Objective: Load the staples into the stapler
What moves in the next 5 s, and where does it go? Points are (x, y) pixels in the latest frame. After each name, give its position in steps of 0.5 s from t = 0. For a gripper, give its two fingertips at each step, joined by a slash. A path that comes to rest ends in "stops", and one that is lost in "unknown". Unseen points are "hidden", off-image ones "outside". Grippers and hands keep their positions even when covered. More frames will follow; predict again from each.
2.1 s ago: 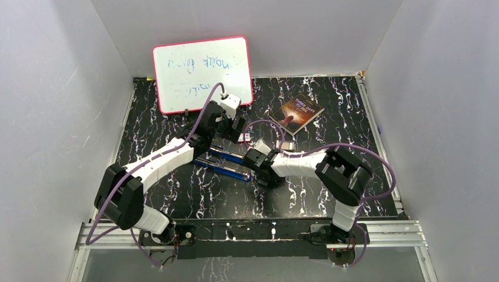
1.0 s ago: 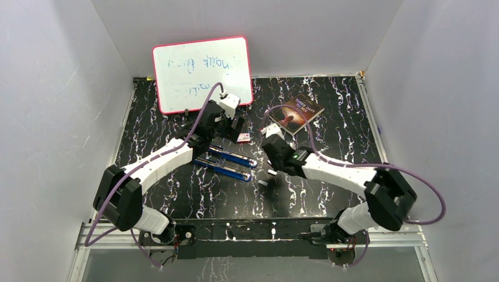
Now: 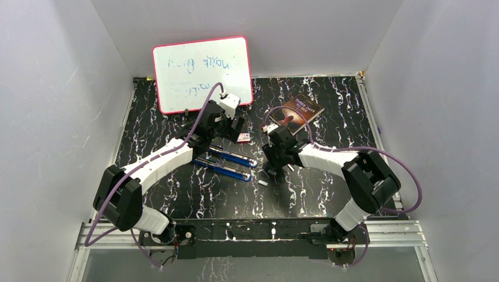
silver staple strip: hidden hidden hidden (265, 131) (262, 124) (255, 134) (255, 139) stops
robot's left gripper: (220, 118)/(240, 128) (220, 118)/(240, 128) (221, 118)/(240, 129) (224, 111)/(244, 117) (235, 108)/(245, 126) (247, 121)/(248, 142) (260, 134)/(258, 150) (261, 136)/(260, 151) (261, 137)/(260, 146) (261, 139)/(261, 142) (260, 137)/(260, 141)
robot's right gripper: (270, 165)/(279, 161) (271, 164)/(276, 162) (273, 163)/(275, 162) (270, 143)/(271, 142) (261, 126)/(263, 125) (257, 135)/(257, 132) (256, 141)/(256, 138) (258, 142)/(258, 139) (258, 143)/(259, 140) (258, 143)/(259, 140) (266, 146)/(269, 134)

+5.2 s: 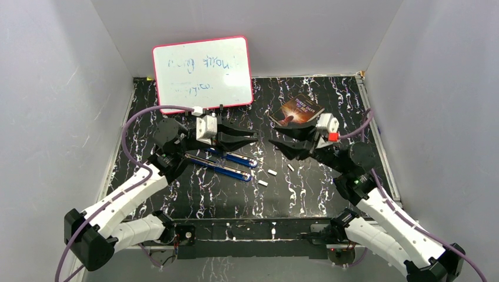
silver staple strip: (257, 139) (258, 139) hidden hidden hidden hidden (267, 160) stops
robot's left gripper: (259, 134)/(259, 138) (263, 141)/(263, 144) (275, 155)/(275, 158) (270, 160)/(270, 162) (269, 159)/(268, 166) (269, 141)/(270, 153) (231, 120)/(244, 131) stops
robot's right gripper: (268, 137)/(273, 126) (294, 122)/(303, 122) (313, 123)/(320, 127) (314, 125)/(321, 128) (314, 128)/(323, 132) (298, 147)/(307, 149) (285, 164)/(295, 161) (288, 169)/(296, 166) (290, 169)/(293, 168) (281, 172)/(283, 170) (278, 172)/(283, 169)

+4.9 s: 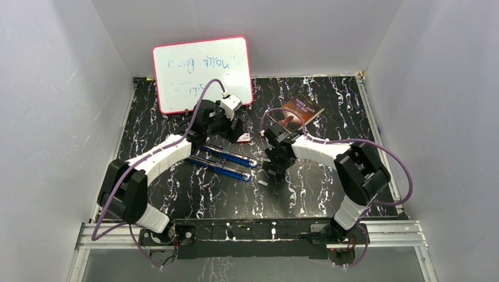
silver staple strip: hidden hidden hidden (265, 141) (259, 149) (259, 151) (259, 152) (259, 153) hidden hidden hidden
robot's left gripper: (231, 121)/(244, 132) (231, 121)/(244, 132) (232, 121)/(246, 131) (236, 117)/(245, 137) (246, 132)/(247, 157) (262, 144)/(261, 161) (262, 149)/(262, 158) (262, 151)/(262, 155) (260, 148)/(260, 151) (257, 158)/(257, 161) (263, 188)/(262, 190)
robot's right gripper: (278, 172)/(283, 169) (278, 172)/(282, 170) (281, 165)/(283, 164) (265, 141)/(267, 139) (258, 149)/(259, 147) (257, 154)/(258, 151) (257, 154)/(258, 151) (257, 157)/(258, 150) (265, 157)/(271, 139) (292, 120)/(305, 121) (293, 128)/(304, 133)

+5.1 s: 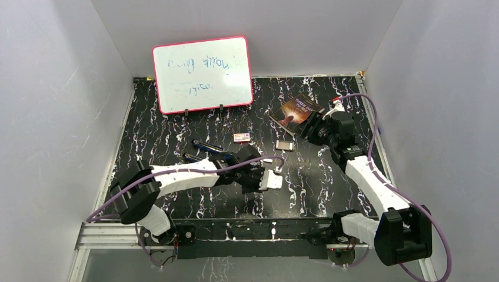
robot's left gripper: (263, 189)/(262, 192) (264, 191)/(264, 193) (265, 188)/(263, 196) (269, 156)/(271, 172) (232, 123)/(247, 134) (213, 119)/(232, 124) (212, 115)/(232, 121) (211, 116)/(232, 123) stops
robot's right gripper: (293, 128)/(304, 132) (293, 128)/(303, 132) (296, 129)/(308, 134) (299, 127)/(315, 130) (297, 133)/(313, 132) (296, 138)/(311, 135) (288, 146)/(302, 140) (266, 174)/(276, 162) (263, 193)/(272, 180) (265, 197)/(272, 185) (265, 196)/(275, 184)

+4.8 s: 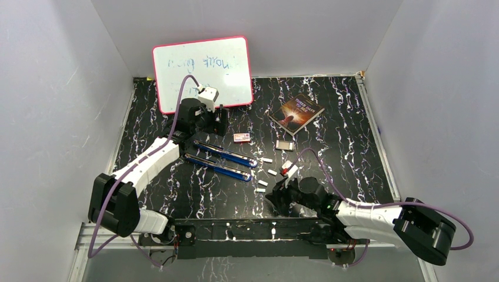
silver staple strip: (260, 190) (260, 190) (260, 190) (260, 190) (259, 190) (258, 190) (257, 189) (242, 192) (226, 193) stops
robot's right gripper: (265, 195)/(276, 184) (266, 195)/(276, 184) (262, 198)/(269, 187) (258, 197)/(262, 188) (258, 197)/(262, 188) (257, 193)/(261, 187) (258, 193)/(259, 191) (235, 192)/(236, 190) (227, 196)/(228, 191) stops

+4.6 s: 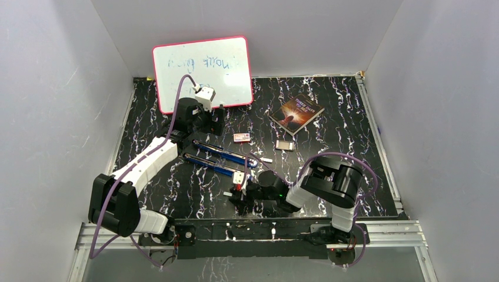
silver staple strip: (228, 194) (227, 193) (226, 193) (223, 188) (223, 176) (231, 161) (236, 153) (235, 155) (232, 156) hidden hidden
robot's left gripper: (204, 117)/(225, 123) (204, 117)/(225, 123) (204, 117)/(225, 123) (204, 116)/(225, 123) (202, 116)/(223, 122) (192, 121)/(214, 123) (191, 125)/(213, 128) (193, 125)/(214, 130) stops
robot's right gripper: (228, 197)/(229, 190) (228, 195)/(229, 192) (227, 194)/(228, 191) (227, 193)/(227, 191) (224, 176)/(225, 173) (239, 158)/(240, 156) (238, 157)/(239, 155) (235, 159)/(236, 157) (231, 159)/(232, 157) (232, 161)/(233, 159) (231, 165)/(232, 163)

